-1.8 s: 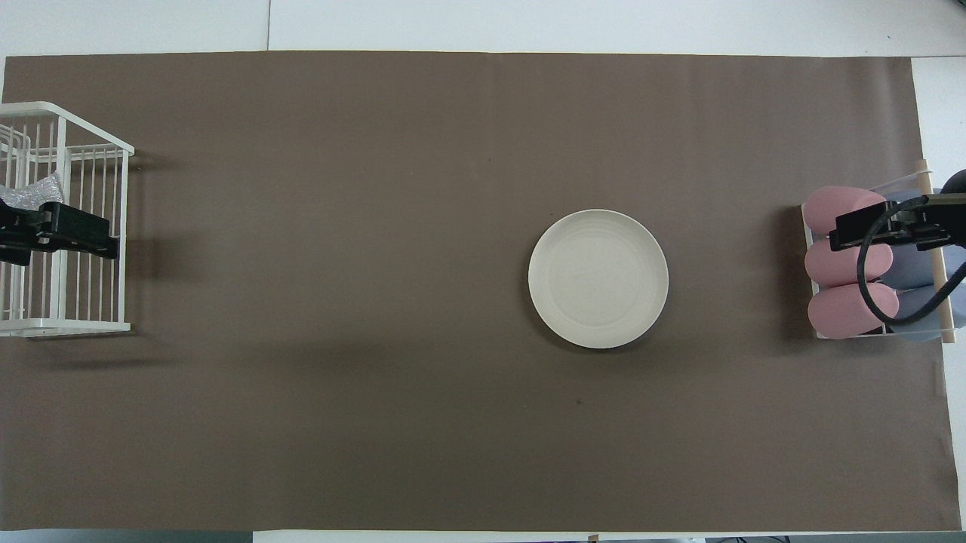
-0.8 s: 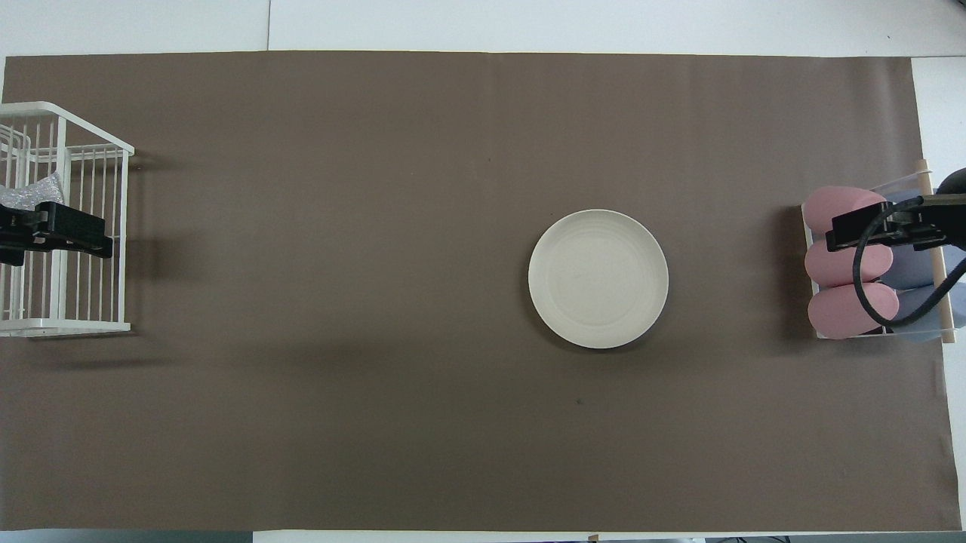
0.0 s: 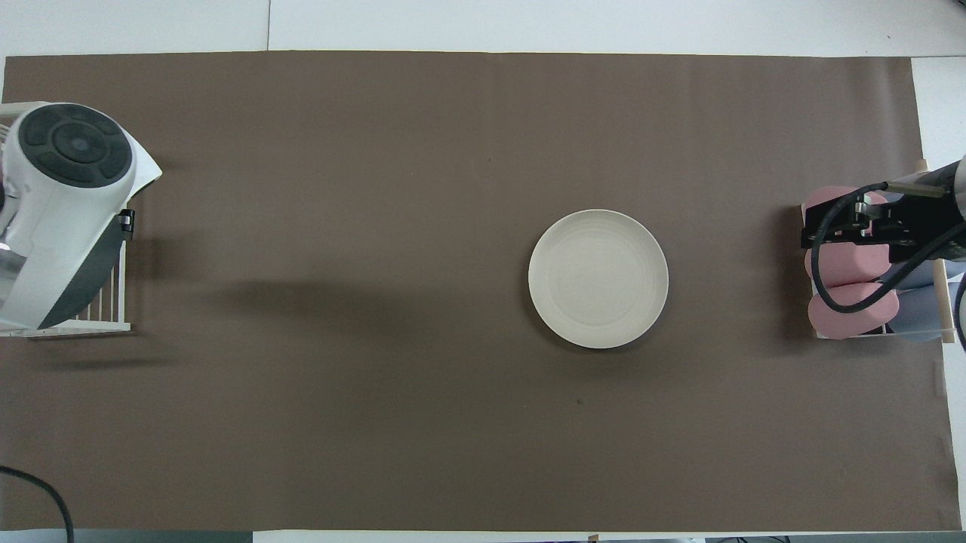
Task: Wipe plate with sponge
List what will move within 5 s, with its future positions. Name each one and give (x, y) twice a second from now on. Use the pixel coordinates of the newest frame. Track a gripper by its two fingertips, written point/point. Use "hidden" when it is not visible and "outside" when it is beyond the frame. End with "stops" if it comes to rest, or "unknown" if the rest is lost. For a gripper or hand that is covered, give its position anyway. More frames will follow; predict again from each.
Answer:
silver mesh sponge: hidden hidden hidden hidden hidden (163, 238) (264, 273) (352, 319) (425, 356) stops
robot's left gripper: (92, 233)/(2, 224) (85, 212)/(7, 195) (66, 207)/(11, 196) (36, 194)/(33, 194) (49, 191)/(46, 192) (116, 199)/(113, 201) (237, 256)/(236, 258) (332, 326)/(333, 327) (399, 344)/(399, 345) stops
robot's right gripper: (895, 250)/(810, 237) (852, 287)/(771, 249) (813, 305)/(740, 252) (791, 313)/(725, 252) (735, 322)/(682, 250) (693, 341)/(653, 264) (663, 362)/(625, 282) (557, 377)/(542, 293) (501, 425)/(493, 341) (466, 418)/(458, 338) (445, 417)/(436, 342)

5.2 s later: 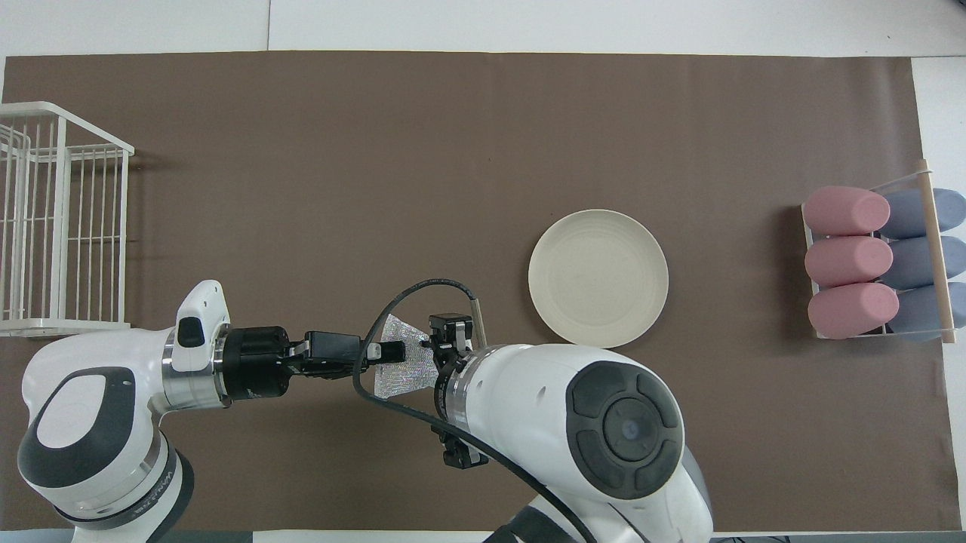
silver mesh sponge: (420, 357) (416, 361) (418, 363) (444, 371) (536, 329) (561, 303) (574, 299) (602, 287) (559, 306) (593, 290) (580, 293)
robot's left gripper: (401, 348)/(401, 349) (399, 350)/(399, 351) (399, 352)/(399, 353) (394, 349)/(397, 358) (381, 344)/(387, 361) (378, 329)/(371, 345) (325, 323)/(294, 338) (281, 331)/(233, 341) (270, 327)/(221, 337) stops
robot's right gripper: (444, 420)/(435, 344) (431, 384)/(428, 348) (430, 367)/(429, 360) (460, 368)/(458, 362) (549, 321)/(546, 316) (579, 296)/(577, 292) (585, 292)/(582, 288) (626, 274)/(623, 270) (571, 299)/(569, 295) (606, 281)/(603, 277) (598, 285)/(595, 281)

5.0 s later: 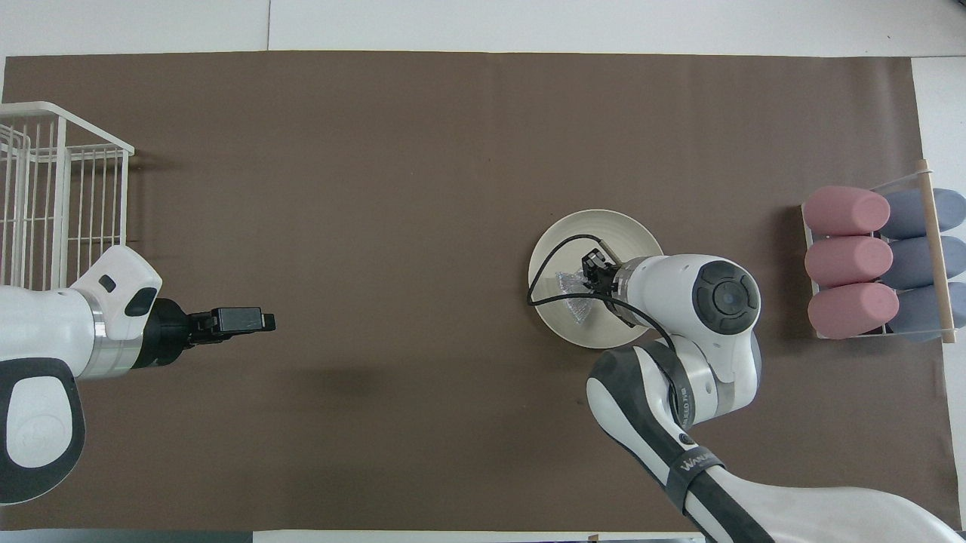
silver mesh sponge: (581, 293) (550, 302) (526, 299) (491, 317) (461, 347) (448, 362) (448, 362) (449, 361) (450, 360) (447, 358) (440, 353)
robot's left gripper: (269, 320)/(220, 333) (269, 320)/(220, 332) (269, 318)/(220, 331) (296, 277)/(270, 307) (340, 284)/(336, 321) (384, 333)/(373, 347) (415, 354)/(399, 363) (437, 355)/(424, 360) (437, 358)/(436, 359) (436, 358)/(435, 358) (426, 350)/(425, 351)
robot's right gripper: (599, 284)/(596, 280) (571, 296)/(568, 292) (536, 293)/(533, 288) (510, 310)/(507, 303) (469, 362)/(467, 355) (471, 360)/(469, 353) (471, 360)/(469, 353) (471, 360)/(469, 353) (472, 359)/(469, 353) (482, 371)/(470, 349) (639, 319)/(570, 279)

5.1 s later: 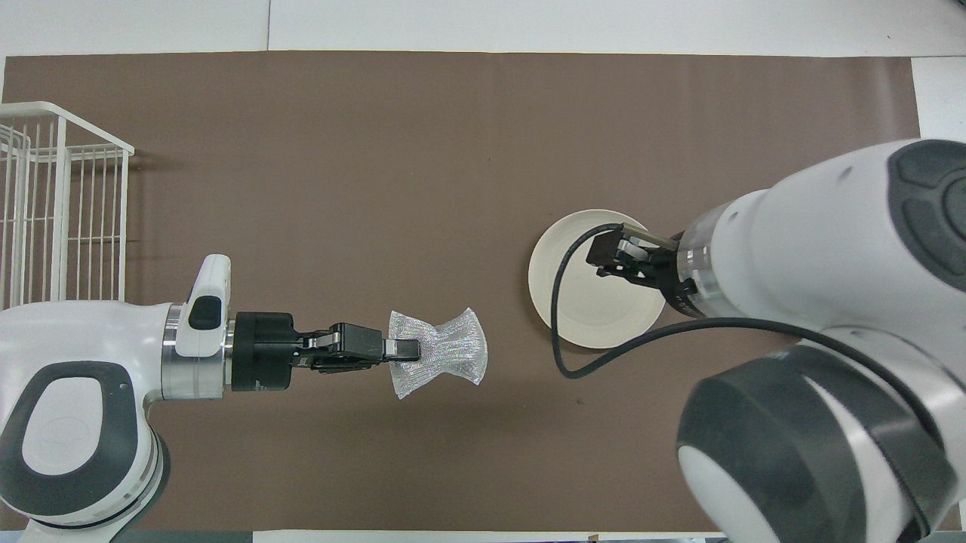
silver mesh sponge: (438, 351) (369, 331) (281, 309) (156, 304) (81, 276) (27, 238) hidden hidden hidden hidden (30, 214)
robot's left gripper: (416, 347)/(414, 348) (355, 327)/(353, 328) (267, 293)/(263, 295) (153, 293)/(148, 294) (63, 252)/(58, 253) (27, 225)/(22, 224) (45, 217)/(41, 215) (43, 215)/(39, 214) (55, 215)/(36, 209) (87, 220)/(15, 198) (100, 221)/(20, 207)
robot's right gripper: (682, 298)/(608, 266) (794, 254)/(718, 243) (838, 255)/(762, 257) (865, 257)/(788, 264) (875, 250)/(800, 261) (895, 250)/(818, 259) (899, 251)/(820, 254) (911, 251)/(831, 252) stops

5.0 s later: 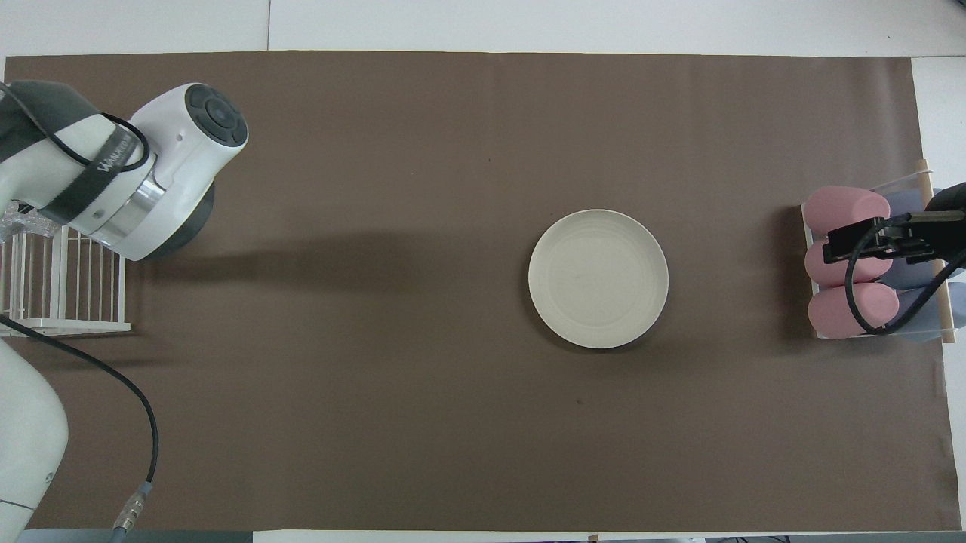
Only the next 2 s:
robot's left gripper: (100, 221)/(21, 207) (87, 215)/outside (72, 243)/outside (109, 268)/(26, 290) (129, 246)/(51, 266)

